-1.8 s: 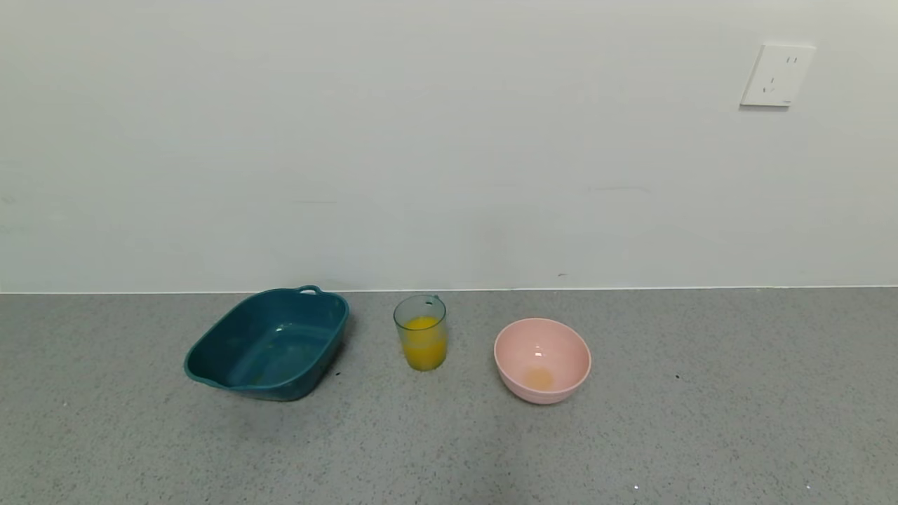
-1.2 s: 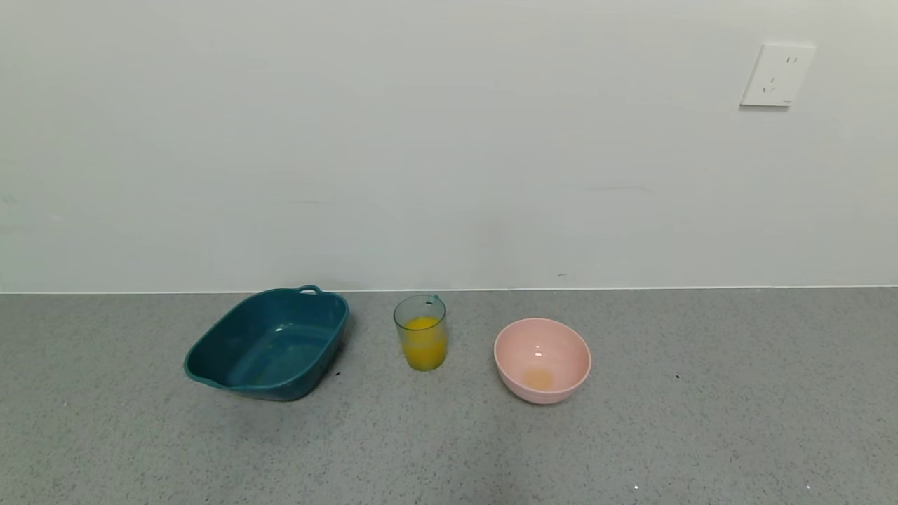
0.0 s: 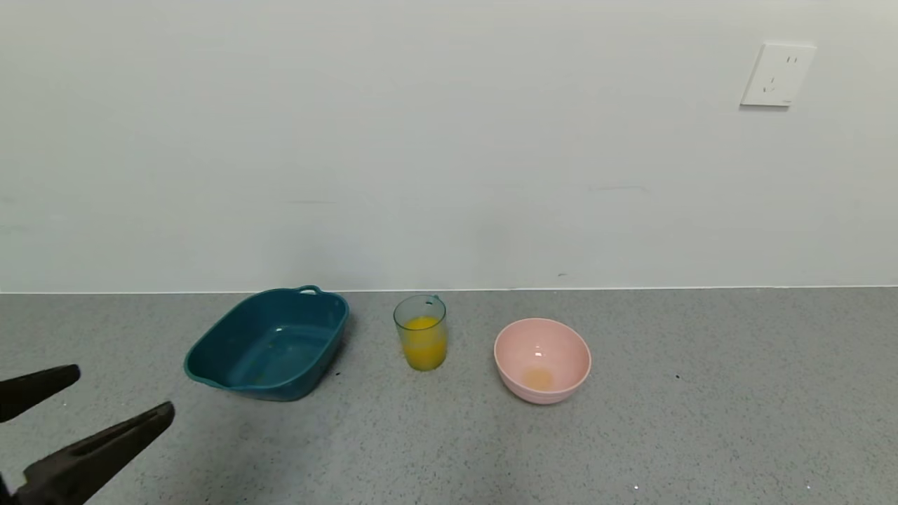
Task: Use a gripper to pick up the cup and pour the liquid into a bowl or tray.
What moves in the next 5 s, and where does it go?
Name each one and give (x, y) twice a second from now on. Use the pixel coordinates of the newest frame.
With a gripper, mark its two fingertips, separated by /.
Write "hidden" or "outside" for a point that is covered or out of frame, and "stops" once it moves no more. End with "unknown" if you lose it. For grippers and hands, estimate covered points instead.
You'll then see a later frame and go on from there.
robot's left gripper: (58, 372)/(156, 402) (223, 357)/(296, 394) (311, 350)/(372, 380) (358, 352)/(413, 378) (379, 346)/(431, 367) (392, 345)/(443, 362) (399, 338)/(449, 351) (399, 331)/(450, 343) (401, 330)/(452, 341) stops

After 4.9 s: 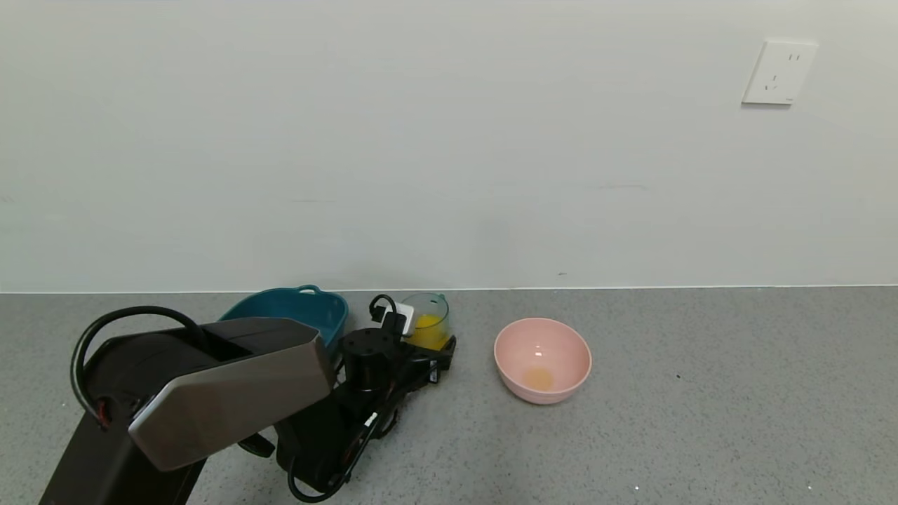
translucent blue cup: (425, 330) (425, 329) (424, 328) (422, 323) (412, 304) (360, 268) (287, 251) (243, 258) (211, 272) (209, 285) (208, 287)
robot's left gripper: (403, 328)/(449, 337) (407, 330)/(444, 337) (407, 329)/(444, 336) (405, 324)/(442, 331) (390, 305)/(431, 313) (338, 270)/(384, 276) (259, 251)/(309, 254) (203, 261)/(256, 267) (179, 270)/(233, 280) (179, 285)/(231, 299) (176, 287)/(226, 305)

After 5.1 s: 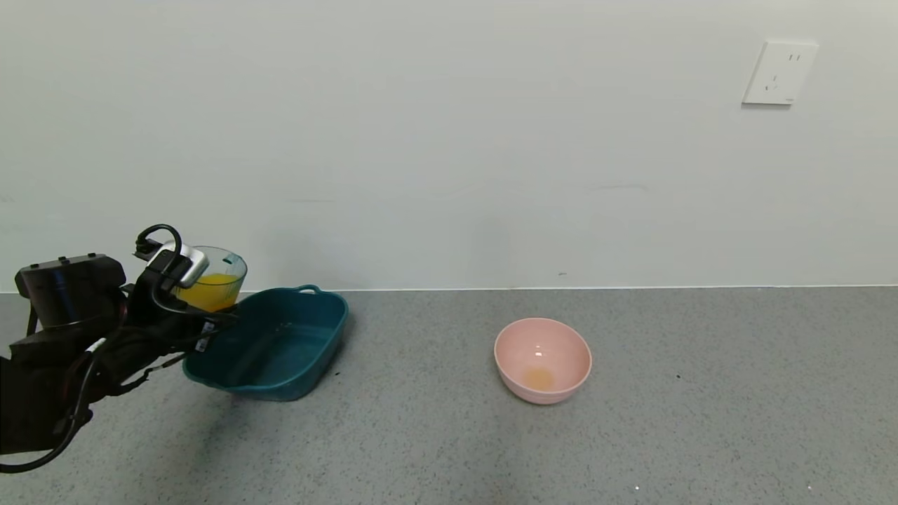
robot's left gripper: (176, 287)/(226, 305) (176, 284)/(225, 306) (172, 282)/(219, 308) (166, 281)/(210, 311) (169, 285)/(208, 319) (170, 287)/(203, 324) (164, 284)/(195, 324) (162, 285)/(189, 326) stops

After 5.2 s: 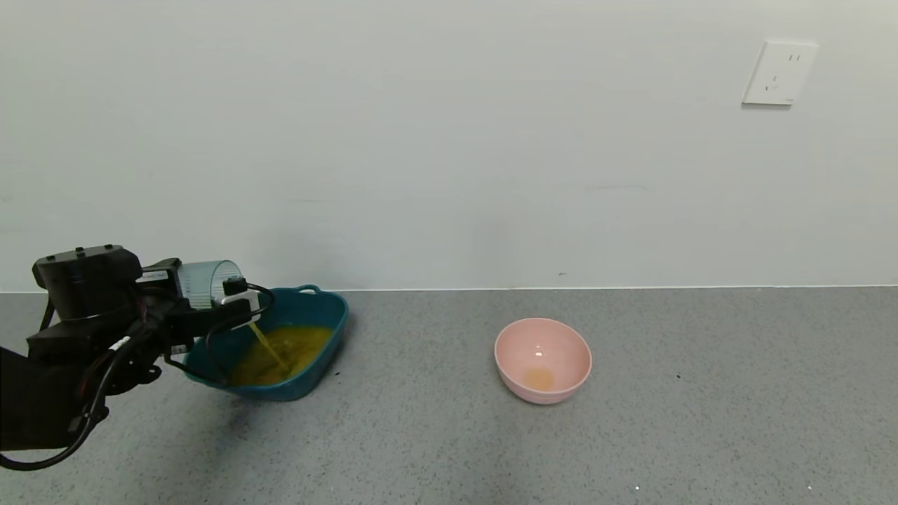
translucent blue cup: (206, 289) (212, 283) (209, 284) (210, 285) (207, 289) (204, 292) (207, 294) (210, 293) (213, 273) (233, 264) (267, 274)
robot's left gripper: (174, 265)/(185, 310) (179, 259)/(187, 304) (180, 258)/(184, 304) (178, 259)/(183, 305) (173, 263)/(180, 309) (165, 273)/(183, 319) (169, 280)/(198, 322) (179, 288)/(215, 324) (173, 266)/(219, 296) (197, 255)/(247, 278) (241, 273)/(289, 290)

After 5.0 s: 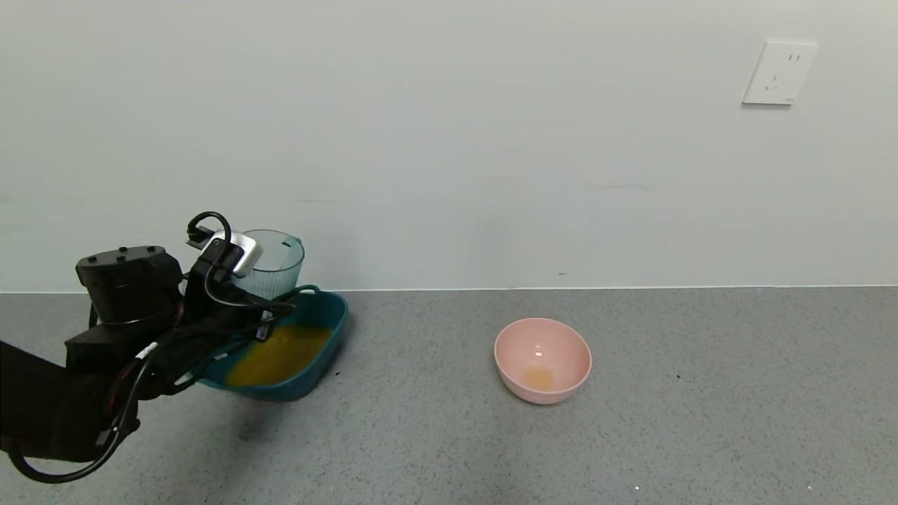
translucent blue cup: (267, 274) (334, 297) (382, 306) (406, 304) (416, 311) (421, 324) (422, 327) (422, 331) stops
robot's left gripper: (241, 273)/(289, 290) (312, 296)/(357, 311) (362, 307)/(405, 318) (390, 298)/(430, 306) (398, 310)/(436, 318) (401, 326)/(439, 333) (402, 326)/(440, 333) (403, 331)/(440, 338) (404, 335)/(441, 342) (401, 336)/(443, 345) (396, 340)/(444, 350)

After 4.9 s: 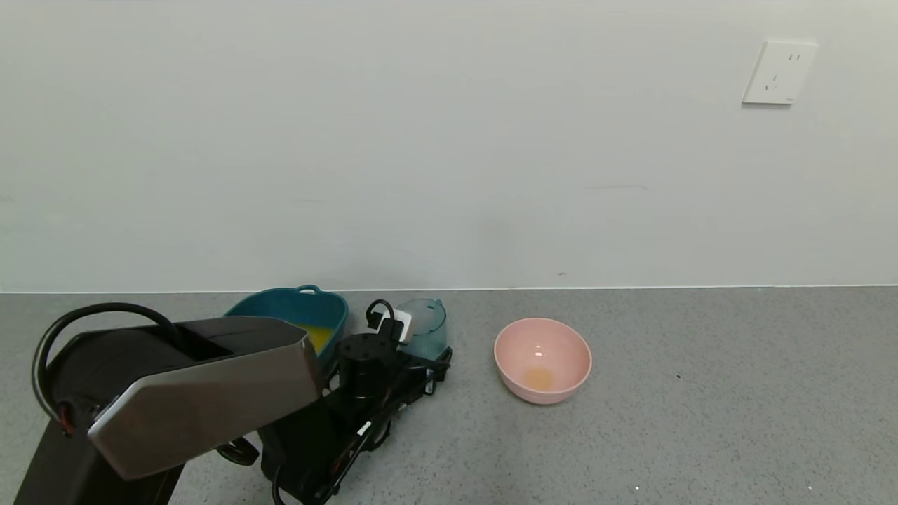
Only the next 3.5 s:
robot's left gripper: (397, 339)/(445, 349) (382, 333)/(436, 345) (329, 314)/(396, 328) (158, 318)/(257, 349) outside outside outside outside

